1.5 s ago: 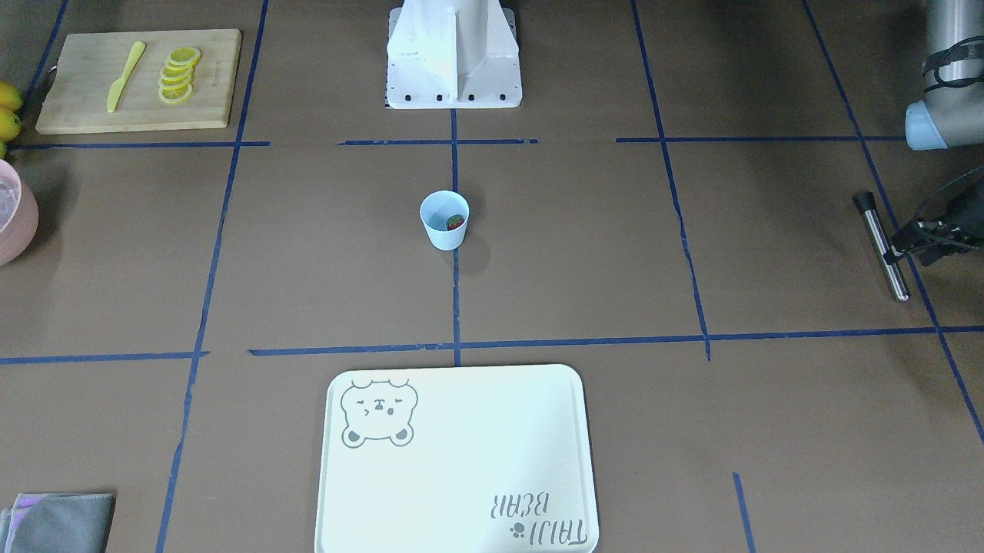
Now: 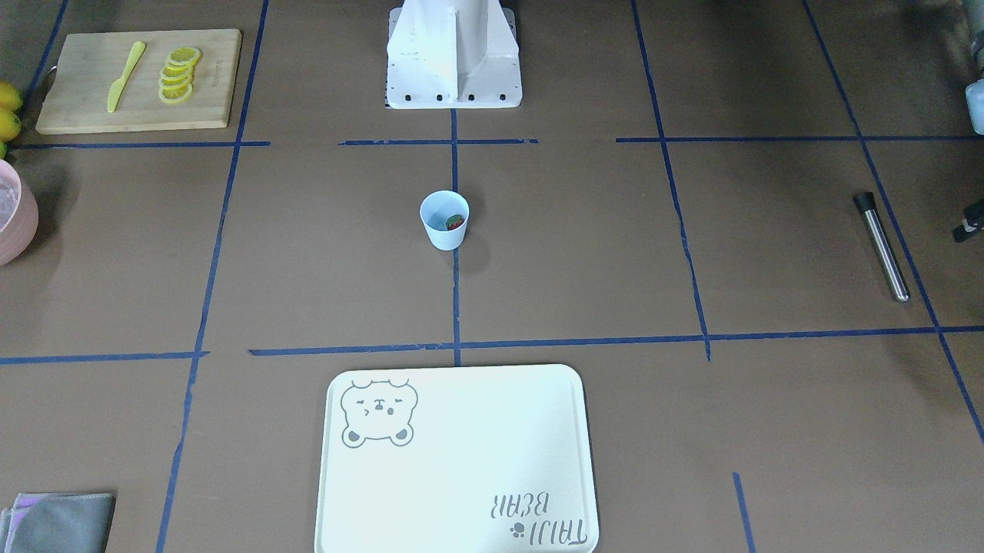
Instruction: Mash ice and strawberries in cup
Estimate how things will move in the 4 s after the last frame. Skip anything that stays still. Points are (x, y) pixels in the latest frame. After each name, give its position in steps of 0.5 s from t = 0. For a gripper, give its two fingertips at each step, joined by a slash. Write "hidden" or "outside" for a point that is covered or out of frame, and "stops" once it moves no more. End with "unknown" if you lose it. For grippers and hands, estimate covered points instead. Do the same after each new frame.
robot's left gripper: outside/(965, 234) outside outside outside outside outside outside stops

